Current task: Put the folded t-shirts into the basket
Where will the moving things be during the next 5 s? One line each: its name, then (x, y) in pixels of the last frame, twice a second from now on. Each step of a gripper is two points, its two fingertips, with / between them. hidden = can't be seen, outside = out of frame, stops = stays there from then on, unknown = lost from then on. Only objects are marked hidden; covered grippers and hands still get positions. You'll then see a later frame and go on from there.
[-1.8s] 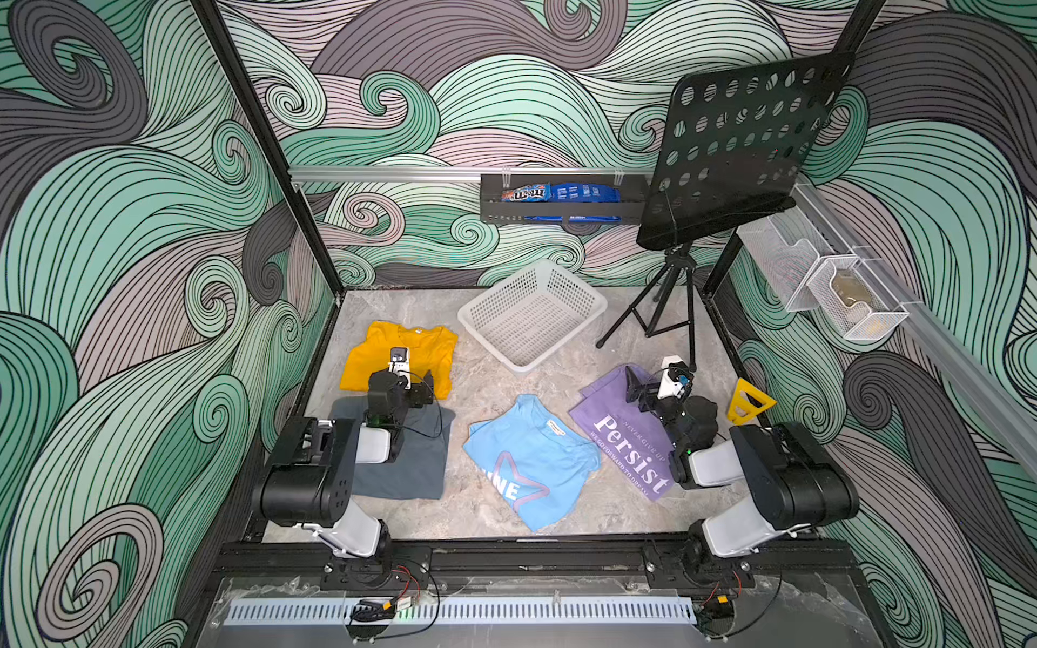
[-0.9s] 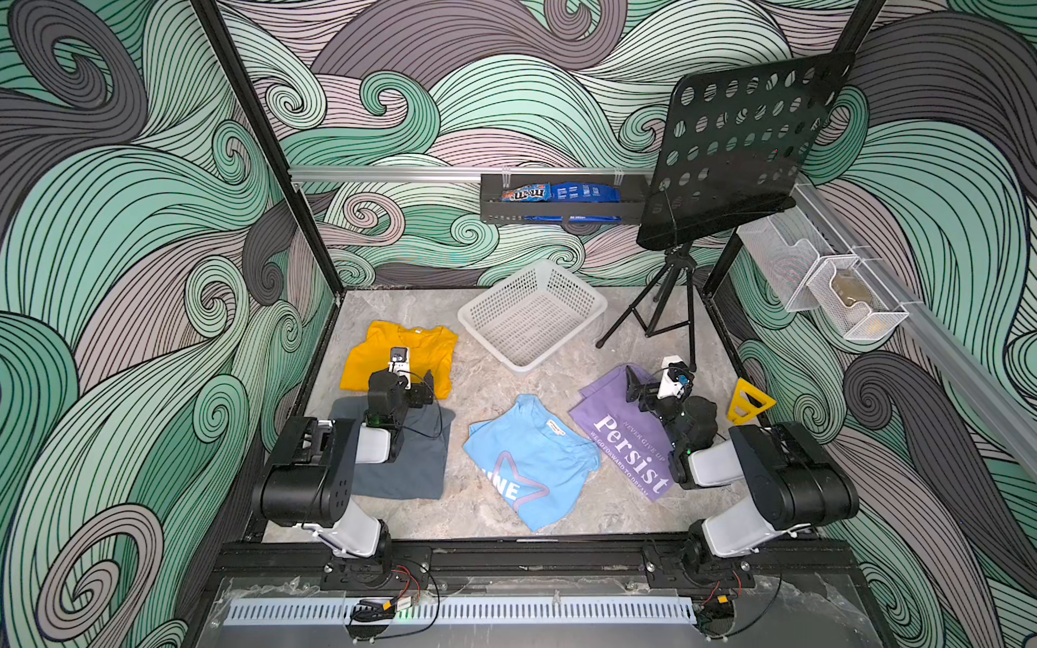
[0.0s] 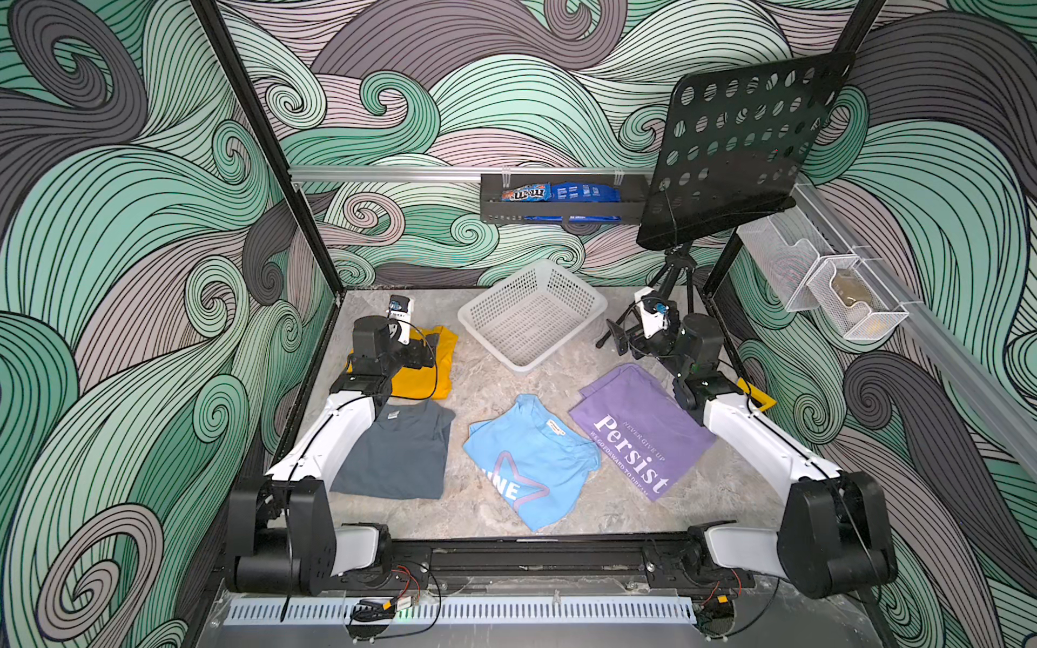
robot's left gripper: (398, 330)/(437, 336) (466, 339)/(495, 335) (479, 347)/(491, 344) (462, 345)/(473, 343) (455, 333)/(482, 331) (456, 417)/(470, 440) (486, 456)/(486, 484) (487, 486)/(481, 519) (469, 418)/(483, 448) (466, 408)/(483, 433) (465, 409)/(483, 431)
robot's right gripper: (608, 321)/(645, 301) (587, 365)/(615, 341) (588, 367)/(615, 342) (586, 376)/(610, 351) (556, 442)/(561, 409) (571, 471)/(572, 435) (580, 471)/(583, 440) (561, 441)/(567, 413) (575, 452)/(579, 426) (569, 457)/(575, 439) (559, 444)/(569, 426)

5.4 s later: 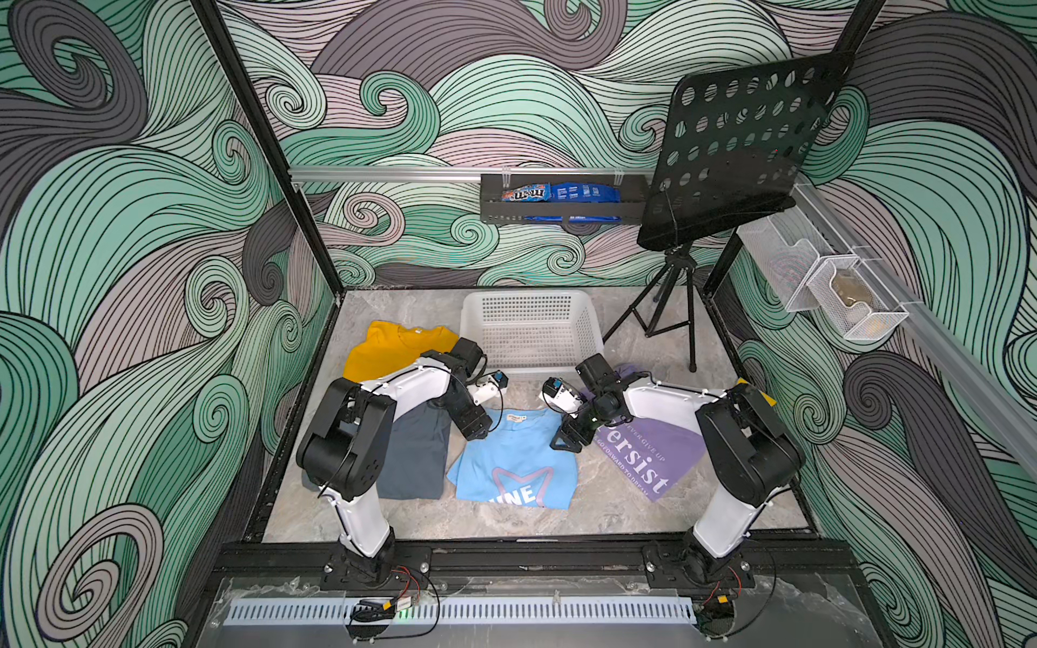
light blue t-shirt: (515, 458) (515, 458) (515, 452) (523, 419) (527, 374) (528, 323) (530, 327) (531, 333) stops
robot's left gripper: (467, 413)/(484, 436) (472, 422)/(481, 439) (478, 433)/(480, 436) (485, 403)/(487, 406) (486, 363)/(488, 366) (492, 312)/(495, 314) (500, 327)/(502, 329) (502, 330)/(505, 332) (492, 323)/(502, 331) (476, 306)/(498, 323) (444, 353)/(474, 380)
robot's right gripper: (553, 447)/(563, 426) (551, 443)/(560, 425) (551, 431)/(552, 429) (563, 394)/(565, 391) (569, 349)/(570, 347) (564, 298)/(566, 296) (565, 312)/(567, 310) (566, 321)/(568, 319) (562, 319)/(572, 310) (568, 321)/(588, 301) (592, 421)/(608, 391)

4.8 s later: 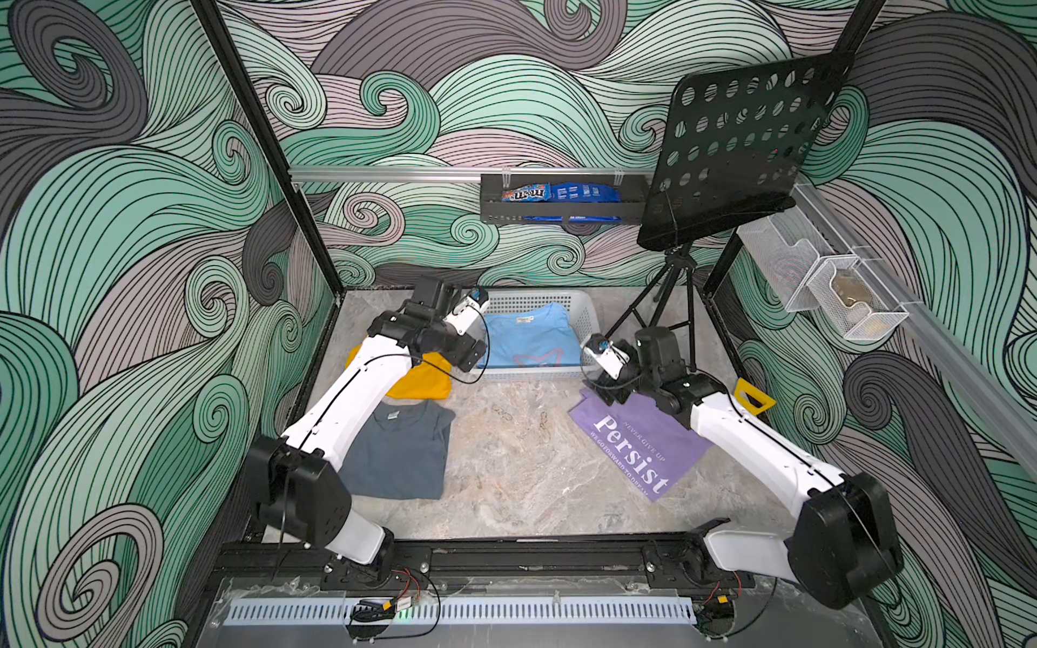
purple Persist t-shirt: (642, 429) (642, 429) (627, 435) (555, 466) (559, 452) (559, 452) (560, 455) (563, 458) stops
robot's left gripper: (452, 327)/(482, 352) (444, 358)/(475, 385) (436, 354)/(468, 379) (415, 357)/(449, 377) (458, 402)/(481, 430) (491, 406)/(506, 438) (503, 409)/(515, 442) (506, 405)/(516, 437) (505, 419)/(515, 456) (498, 416)/(513, 448) (501, 426)/(513, 453)
robot's right gripper: (584, 381)/(603, 352) (597, 445)/(608, 419) (592, 447)/(594, 439) (537, 501)/(533, 491) (565, 466)/(561, 430) (598, 456)/(603, 431) (611, 456)/(618, 425) (608, 421)/(622, 399) (602, 425)/(616, 402) (592, 436)/(604, 413) (592, 436)/(602, 416)

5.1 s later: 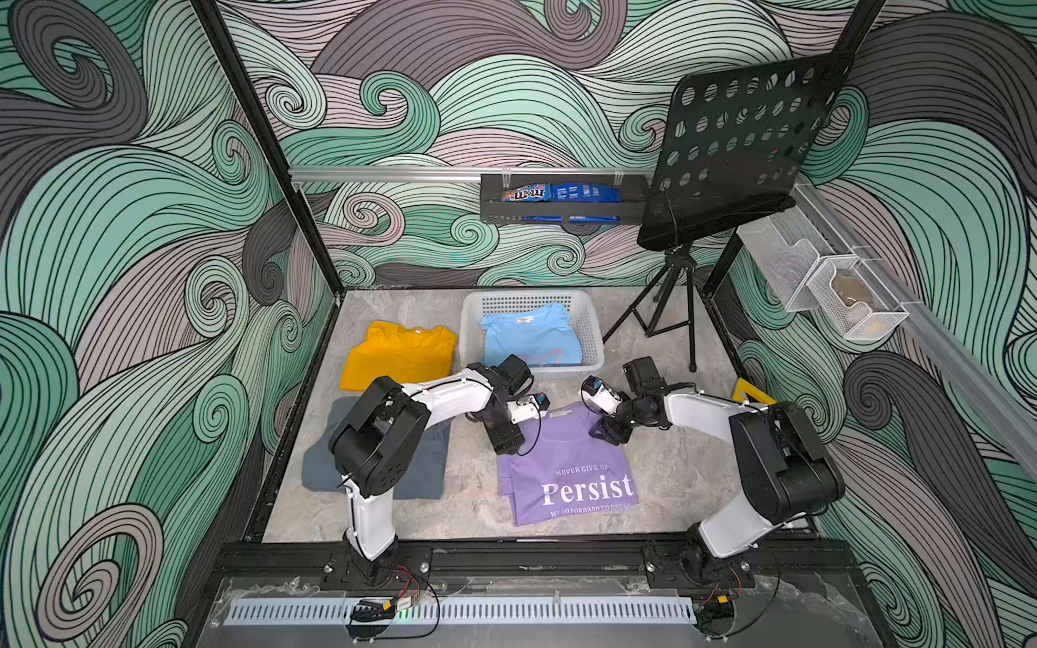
purple Persist t-shirt: (565, 465) (565, 455) (557, 429) (539, 373) (525, 326) (528, 321) (533, 326) stops
robot's left gripper: (503, 429)/(513, 452) (511, 437)/(513, 441) (507, 416)/(509, 420) (482, 362)/(485, 367) (470, 309)/(473, 313) (484, 312)/(487, 315) (490, 321)/(493, 324) (493, 319)/(496, 322) (483, 312)/(493, 324) (473, 294)/(489, 310) (441, 325)/(462, 344)
robot's right gripper: (592, 435)/(600, 418) (594, 426)/(596, 422) (592, 404)/(594, 400) (575, 352)/(577, 347) (558, 298)/(561, 294) (565, 300)/(569, 297) (570, 307)/(574, 304) (571, 313)/(575, 310) (567, 311)/(581, 299) (563, 307)/(583, 288) (547, 316)/(562, 304)

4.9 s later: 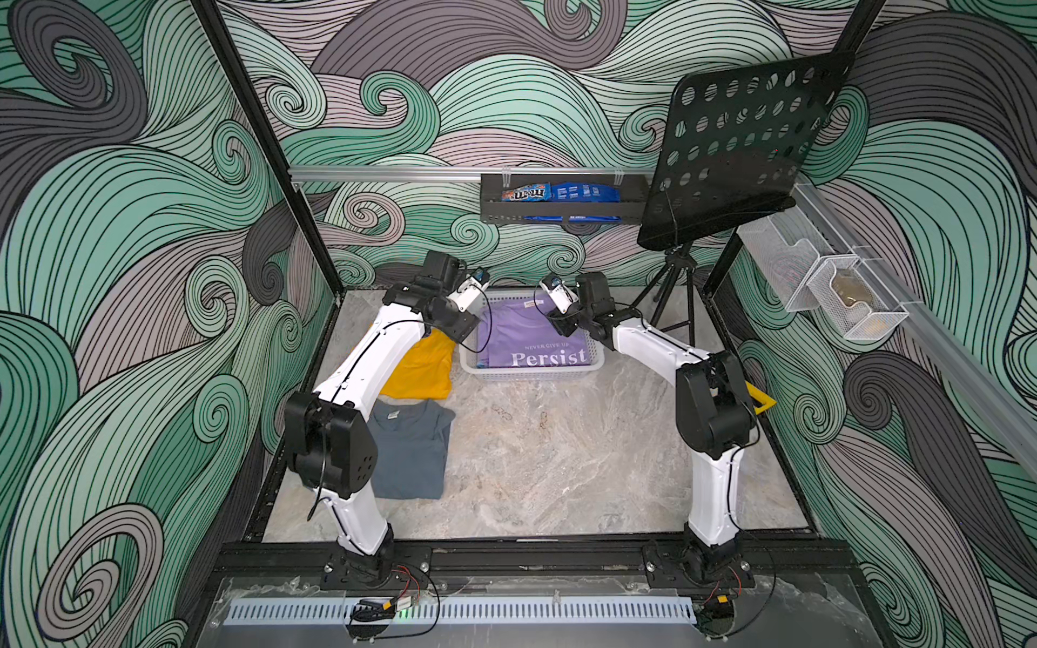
dark gray t-shirt: (382, 449) (382, 449) (382, 449) (382, 449) (424, 450) (512, 450) (518, 450) (522, 454) (523, 455) (527, 462) (529, 465)
robot's left gripper: (449, 309)/(470, 327) (428, 357)/(450, 376) (401, 379)/(428, 401) (405, 437)/(419, 467) (459, 457)/(464, 481) (575, 438)/(584, 466) (460, 413)/(480, 435) (453, 420)/(471, 439) (469, 419)/(485, 441) (469, 440)/(481, 469) (460, 426)/(479, 454)
robot's right gripper: (547, 315)/(563, 300) (549, 327)/(561, 317) (549, 336)/(565, 322) (553, 351)/(572, 324) (604, 377)/(625, 354) (648, 380)/(675, 369) (570, 435)/(582, 406) (559, 455)/(563, 430) (570, 430)/(581, 401) (572, 431)/(584, 402) (561, 443)/(571, 411)

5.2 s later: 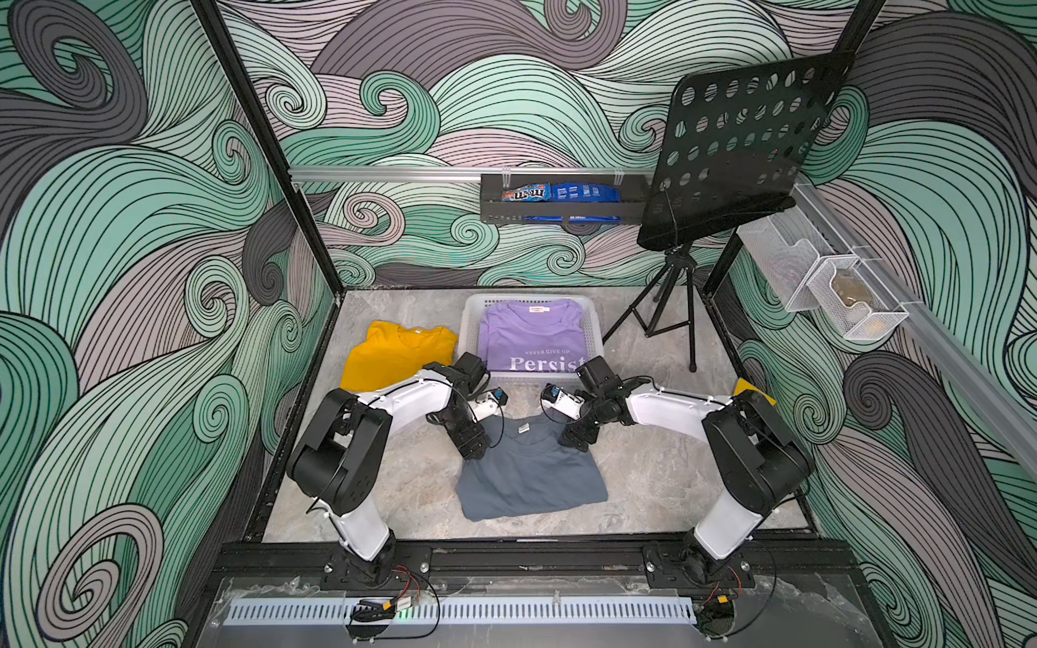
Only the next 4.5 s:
dark gray t-shirt: (530, 467) (529, 464) (529, 442) (530, 406) (531, 341) (531, 329) (531, 333) stops
robot's left gripper: (461, 430)/(480, 457) (468, 438)/(479, 455) (476, 447)/(478, 449) (479, 402)/(481, 405) (481, 328)/(484, 331) (487, 318)/(489, 321) (488, 323)/(490, 326) (490, 321)/(492, 324) (479, 310)/(486, 322) (474, 308)/(490, 327)
robot's right gripper: (560, 443)/(570, 413) (558, 441)/(564, 422) (559, 428)/(561, 423) (563, 385)/(565, 380) (576, 307)/(580, 302) (565, 313)/(569, 310) (565, 318)/(569, 315) (570, 324)/(573, 321) (568, 312)/(582, 301) (564, 312)/(581, 297)

